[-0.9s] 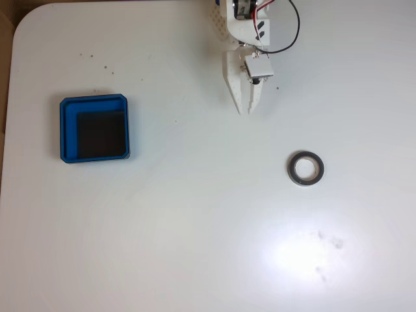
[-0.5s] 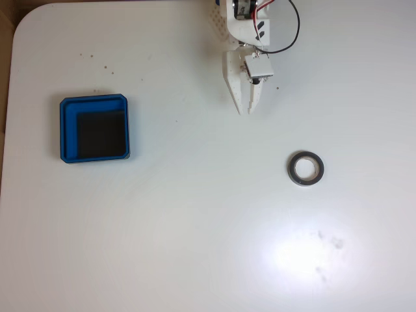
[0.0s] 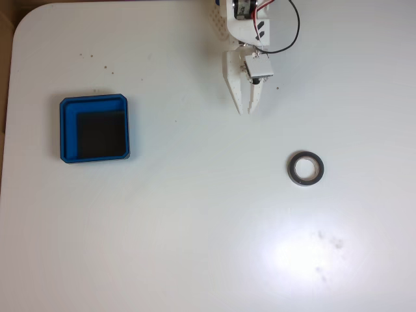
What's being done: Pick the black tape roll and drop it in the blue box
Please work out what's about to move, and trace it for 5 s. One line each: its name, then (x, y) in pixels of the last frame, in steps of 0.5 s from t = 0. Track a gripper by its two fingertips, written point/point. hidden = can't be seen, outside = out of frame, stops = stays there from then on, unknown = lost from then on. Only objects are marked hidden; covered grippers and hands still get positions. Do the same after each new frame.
black tape roll: (306, 168) (306, 168) (306, 168) (306, 168) (306, 168) (306, 168) (306, 168) (300, 175) (217, 142) (131, 108) (109, 108)
white robot gripper: (240, 114)/(250, 114) (260, 111)/(268, 110) (290, 112)/(297, 108) (308, 138)/(317, 130) (317, 164)/(326, 154) (308, 173)/(318, 160) (304, 171)/(315, 158) (303, 172)/(311, 163) (228, 142)/(236, 139) (141, 115)/(148, 119) (118, 114)/(124, 120)

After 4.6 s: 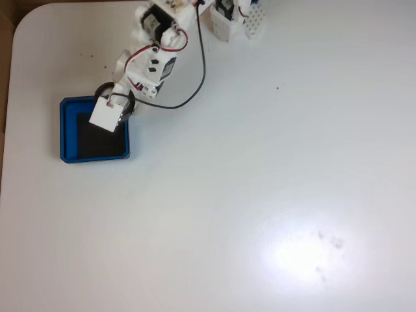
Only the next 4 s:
black tape roll: (114, 102) (108, 110) (101, 117) (103, 123) (105, 129) (107, 135) stops
white robot gripper: (124, 110)/(131, 116) (116, 115)/(123, 121) (109, 120)/(115, 125) (148, 117)/(155, 120) (187, 113)/(195, 115) (226, 110)/(235, 110) (231, 111)/(239, 111) (236, 112)/(244, 111) (240, 113)/(249, 112)

